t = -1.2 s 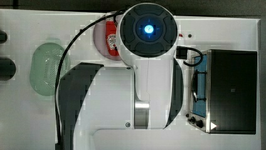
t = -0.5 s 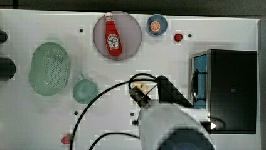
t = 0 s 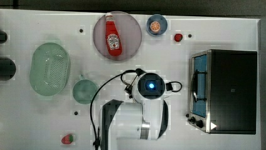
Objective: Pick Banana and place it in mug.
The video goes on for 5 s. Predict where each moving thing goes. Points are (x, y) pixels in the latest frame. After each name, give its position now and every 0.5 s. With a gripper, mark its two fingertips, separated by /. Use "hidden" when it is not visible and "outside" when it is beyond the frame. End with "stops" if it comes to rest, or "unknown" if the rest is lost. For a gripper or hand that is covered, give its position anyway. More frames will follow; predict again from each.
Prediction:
yellow peeled banana: hidden hidden hidden hidden hidden hidden hidden hidden (84, 98) (88, 96) (90, 95)
gripper: (151, 102)/(133, 93) (149, 93)/(132, 90) (146, 93)/(131, 92) (143, 92)/(136, 91) (145, 91)/(137, 90) (156, 88)/(147, 86) (136, 89)/(125, 87) (90, 106)/(81, 103) (78, 102)/(70, 99) (86, 95)/(78, 91) (92, 98)/(77, 88)

